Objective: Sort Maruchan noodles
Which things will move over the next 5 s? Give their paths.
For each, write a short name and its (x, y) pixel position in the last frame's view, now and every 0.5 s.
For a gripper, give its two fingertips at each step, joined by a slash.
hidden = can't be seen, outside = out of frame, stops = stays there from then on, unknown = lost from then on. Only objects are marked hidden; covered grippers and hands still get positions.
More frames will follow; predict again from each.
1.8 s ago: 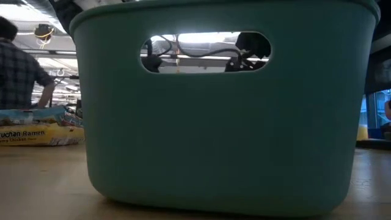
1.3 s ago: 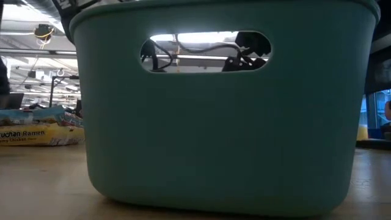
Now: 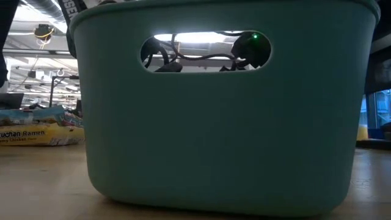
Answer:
green plastic basket: (222, 107) (222, 107) (222, 107) (226, 105) (229, 102) (230, 101) (228, 101) (222, 100) stops
left gripper: (189, 134)/(202, 132) (189, 133)/(202, 131) (177, 107)/(189, 104) (172, 97)/(183, 94) (167, 87)/(177, 84) (153, 93)/(164, 90) (143, 112)/(155, 108) (160, 126)/(172, 123) (152, 119)/(164, 116) (161, 126)/(173, 123) (174, 132)/(186, 130)
right gripper: (205, 134)/(226, 136) (205, 134)/(226, 136) (235, 113)/(260, 116) (235, 108)/(262, 111) (235, 103)/(265, 106) (229, 110)/(259, 113) (217, 124)/(247, 127) (207, 130)/(237, 133) (211, 128)/(238, 130) (205, 134)/(228, 135) (206, 134)/(224, 136)

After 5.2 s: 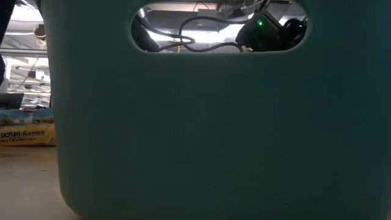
green plastic basket: (222, 100) (222, 100) (222, 100) (222, 100) (222, 100) (222, 100) (224, 100) (227, 100) (233, 102) (242, 105) (241, 105)
yellow Maruchan ramen packet: hidden hidden hidden hidden hidden (221, 35) (223, 46) (225, 63) (229, 89) (233, 110) (233, 112)
left gripper: (177, 133)/(189, 131) (179, 119)/(189, 116) (180, 108)/(189, 104) (175, 101)/(183, 98) (162, 93)/(169, 90) (149, 86)/(154, 82) (142, 82)/(145, 79) (138, 80)/(141, 77) (136, 79)/(138, 76) (134, 82)/(137, 79) (134, 82)/(137, 79)
right gripper: (208, 134)/(223, 136) (225, 117)/(240, 120) (225, 96)/(241, 99) (213, 74)/(227, 76) (218, 60)/(231, 58) (223, 45)/(234, 41) (229, 49)/(238, 43) (236, 64)/(243, 58) (241, 89)/(247, 82) (243, 110)/(249, 104) (236, 73)/(246, 65)

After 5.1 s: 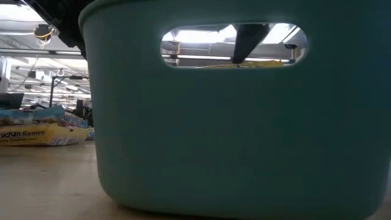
left gripper: (134, 82)/(137, 79) (134, 82)/(137, 79) (135, 81)/(137, 78) (135, 80)/(138, 77) (138, 79)/(140, 76) (142, 79)/(145, 76) (169, 86)/(173, 83) (196, 92)/(201, 89) (223, 121)/(231, 118) (232, 135)/(239, 132) (232, 136)/(239, 133)
right gripper: (235, 63)/(246, 55) (268, 53)/(282, 50) (283, 76)/(302, 75) (295, 104)/(318, 106) (288, 117)/(314, 120) (272, 122)/(300, 125) (276, 124)/(303, 127) (280, 125)/(307, 128) (283, 131)/(310, 133) (288, 133)/(315, 136) (288, 134)/(315, 136)

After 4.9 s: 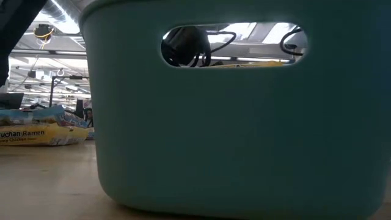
yellow Maruchan ramen packet: hidden hidden hidden hidden hidden hidden hidden hidden hidden (238, 17) (247, 40)
left gripper: (232, 136)/(239, 133) (232, 136)/(239, 133) (232, 136)/(239, 133) (235, 127)/(242, 124) (234, 130)/(241, 128) (232, 136)/(239, 133) (227, 128)/(234, 126) (197, 96)/(202, 93) (156, 85)/(160, 82) (133, 79)/(136, 76) (132, 78)/(136, 75)
right gripper: (290, 133)/(318, 136) (283, 134)/(307, 136) (276, 133)/(301, 136) (275, 134)/(297, 136) (272, 134)/(289, 136) (268, 133)/(282, 134) (266, 120)/(279, 122) (264, 88)/(277, 91) (253, 41)/(268, 48) (247, 16)/(262, 23) (243, 37)/(257, 36)

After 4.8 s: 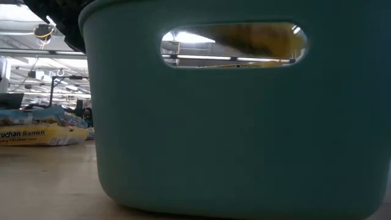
green plastic basket: (241, 105) (253, 106) (284, 108) (277, 110) (276, 110) (276, 110) (276, 110) (276, 110) (275, 110) (274, 110) (271, 110)
yellow Maruchan ramen packet: (247, 26) (251, 61) (272, 98) (268, 100) (271, 101) (273, 101) (272, 101) (272, 101) (271, 101) (270, 101) (266, 101)
left gripper: (132, 78)/(136, 75) (132, 78)/(136, 75) (132, 78)/(136, 75) (132, 78)/(136, 75) (133, 78)/(136, 75) (133, 76)/(136, 73) (131, 72)/(135, 68) (130, 68)/(134, 63) (131, 66)/(135, 61) (133, 66)/(137, 61) (173, 66)/(177, 62)
right gripper: (247, 17)/(261, 20) (243, 63)/(257, 59) (260, 98)/(273, 95) (247, 89)/(280, 82) outside outside outside outside outside (348, 61)/(376, 64) (352, 91)/(378, 94)

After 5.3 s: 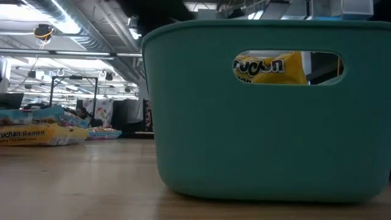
orange-yellow ramen packet: hidden hidden hidden hidden hidden (367, 70) (353, 35) hidden hidden hidden hidden
left gripper: (205, 66)/(209, 62) (278, 98)/(284, 94) (309, 128)/(315, 125) (315, 138)/(321, 136) (309, 131)/(315, 129) (293, 114)/(300, 111) (238, 53)/(245, 50) (195, 25)/(205, 22) (179, 38)/(192, 35) (167, 58)/(182, 55) (164, 76)/(179, 73)
right gripper: (357, 113)/(382, 116) (357, 125)/(382, 128) (354, 134)/(379, 137) (356, 137)/(374, 139) (358, 121)/(372, 124) (361, 83)/(375, 84) (348, 31)/(363, 31) outside outside outside outside

